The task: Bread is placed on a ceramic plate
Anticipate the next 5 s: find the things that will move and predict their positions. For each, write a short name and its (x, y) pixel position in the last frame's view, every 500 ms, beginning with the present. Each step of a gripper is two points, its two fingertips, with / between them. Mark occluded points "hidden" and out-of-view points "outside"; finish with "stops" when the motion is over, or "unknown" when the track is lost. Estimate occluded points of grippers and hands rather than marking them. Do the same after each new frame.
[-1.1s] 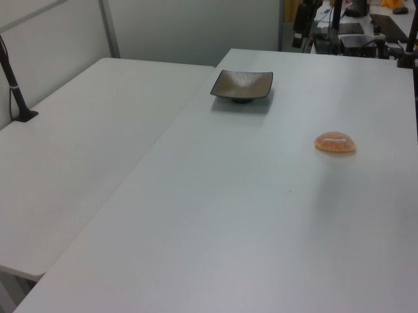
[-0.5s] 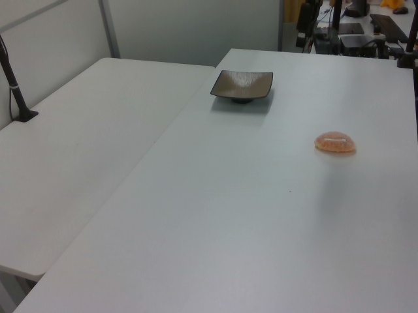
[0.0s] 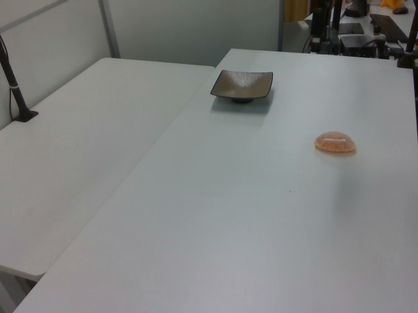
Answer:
bread roll: (335, 142) (335, 142) (335, 142) (335, 142) (335, 142) (335, 142) (335, 137) (327, 103) (326, 62) (305, 55) (269, 59)
black robot gripper: (315, 52)/(316, 40) (331, 74)/(330, 62) (350, 105)/(347, 90) (349, 133)/(346, 117) (337, 142)/(335, 126) (336, 151)/(335, 136) (337, 146)/(336, 137) (328, 110)/(327, 102) (328, 69)/(327, 62) (307, 63)/(308, 56) (270, 66)/(272, 59)

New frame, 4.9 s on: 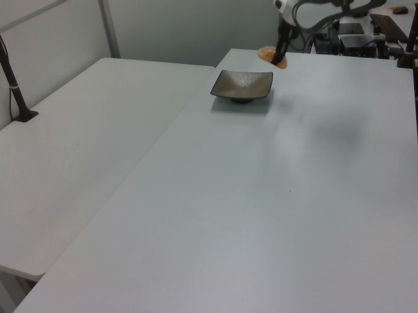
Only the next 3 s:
bread roll: (272, 57) (248, 73) (240, 81) (239, 88) stops
black robot gripper: (274, 64)/(276, 57) (248, 79)/(251, 73) (239, 91)/(243, 80) (235, 67)/(240, 57) (266, 29)/(270, 21) (311, 23)/(312, 14) (320, 37)/(320, 26)

